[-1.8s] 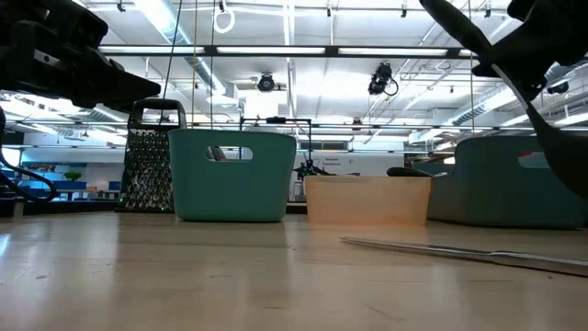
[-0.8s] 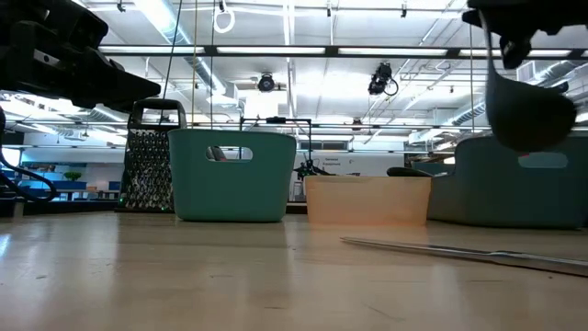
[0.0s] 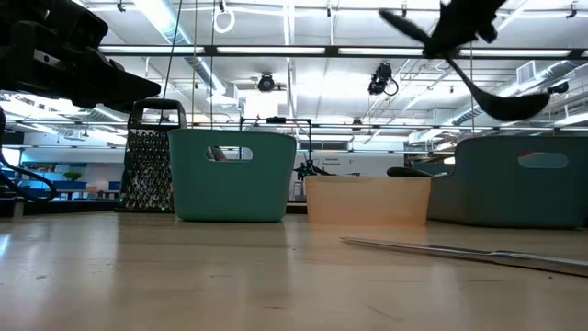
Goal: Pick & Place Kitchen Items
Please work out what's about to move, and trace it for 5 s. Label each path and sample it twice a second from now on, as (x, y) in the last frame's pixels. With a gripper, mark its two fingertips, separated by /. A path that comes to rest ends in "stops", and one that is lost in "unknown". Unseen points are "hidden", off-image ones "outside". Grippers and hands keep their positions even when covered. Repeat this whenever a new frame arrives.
black ladle: (474, 80) (492, 103) (481, 103) (476, 129) (481, 148) (488, 162) (491, 170) (489, 174) (487, 178) stops
robot's right gripper: (423, 55)/(426, 58) (432, 124)/(436, 125) (416, 108)/(417, 109) (411, 138)/(413, 138) (425, 151)/(427, 151) (432, 165)/(435, 166) (439, 175)/(442, 175) (437, 176)/(441, 177) (426, 162)/(436, 165) (409, 97)/(414, 101) (443, 3)/(443, 4)

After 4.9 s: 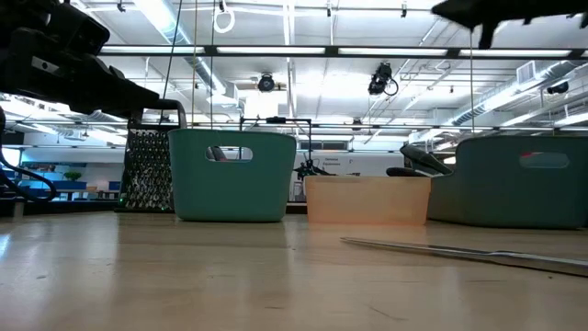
robot's right gripper: (429, 13)/(429, 14) outside (482, 14)/(482, 14) (485, 9)/(485, 9) (465, 10)/(464, 11) outside outside outside outside outside outside

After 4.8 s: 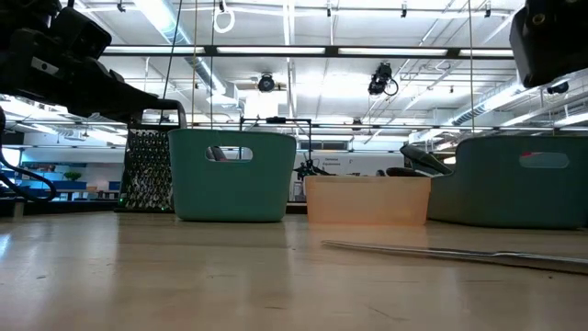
silver table knife: (491, 256) (490, 257) (492, 259) (492, 259) (499, 260) (558, 268) (572, 270) (572, 270) (547, 260) (480, 251) (396, 249)
robot's left gripper: (156, 104)/(155, 104) (156, 101)/(155, 100) (153, 62)/(152, 62) (164, 6)/(163, 5) (171, 3)/(169, 2) outside outside outside outside outside (153, 45)/(152, 44)
robot's right gripper: outside outside outside (536, 253)/(514, 233) (439, 242)/(422, 229) (548, 251)/(507, 229) outside/(548, 160) outside outside outside/(586, 272) (490, 260)/(475, 254)

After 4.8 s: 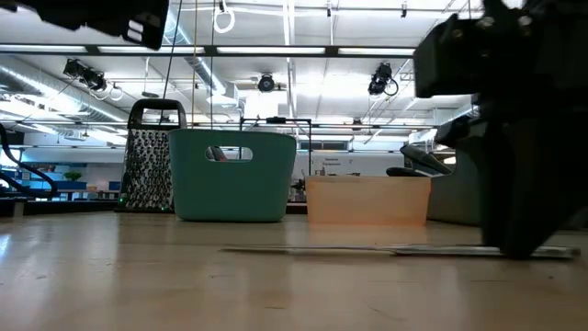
silver table knife: (408, 250) (379, 247) (356, 243) (338, 240) (332, 239) (330, 239) (335, 239) (342, 239) stops
robot's left gripper: outside (181, 98)/(181, 98) (197, 179)/(197, 179) (195, 213)/(194, 213) (198, 220)/(198, 220) (202, 236)/(202, 236) (196, 258)/(196, 259) stops
robot's right gripper: (515, 265)/(496, 259) (479, 257)/(466, 252) (438, 247)/(430, 243) (420, 243)/(413, 239) (415, 241)/(409, 238) (408, 238)/(402, 235) (410, 232)/(401, 228) (473, 215)/(457, 218) (480, 241)/(463, 241) (464, 275)/(452, 267) (456, 271)/(450, 267)

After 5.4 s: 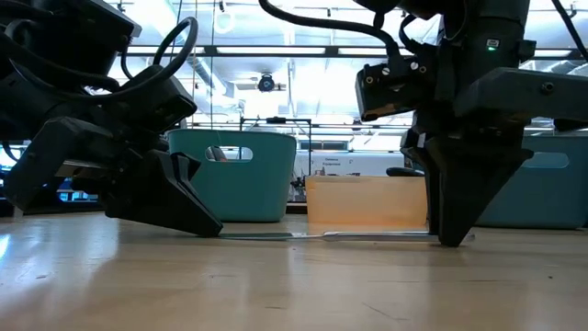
silver table knife: (341, 236) (341, 234) (329, 222) hidden hidden hidden (382, 40) (373, 91) (379, 112) hidden hidden
robot's left gripper: (197, 262)/(196, 262) (185, 227)/(182, 228) (162, 160)/(161, 160) (139, 122)/(139, 121) (136, 105)/(134, 105) (129, 104)/(127, 104) stops
robot's right gripper: (442, 239)/(436, 236) (449, 238)/(442, 235) (437, 228)/(432, 226) (424, 168)/(419, 169) (368, 6)/(368, 15) outside (399, 62)/(401, 68) (374, 107)/(378, 110) (385, 159)/(390, 161) (386, 185)/(392, 187) (385, 208)/(392, 209)

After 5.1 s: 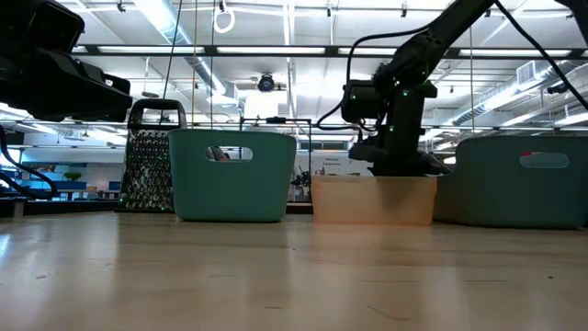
robot's left gripper: (129, 105)/(127, 104) (129, 105)/(127, 105) (131, 106)/(129, 105) (153, 78)/(152, 78) (160, 58)/(160, 58) (148, 57)/(147, 57) (150, 80)/(149, 80) stops
robot's right gripper: (385, 214)/(392, 214) (377, 198)/(396, 202) (382, 89)/(392, 98) (420, 1)/(420, 3) outside (460, 16)/(460, 16) (460, 36)/(460, 36) (462, 55)/(462, 55) stops

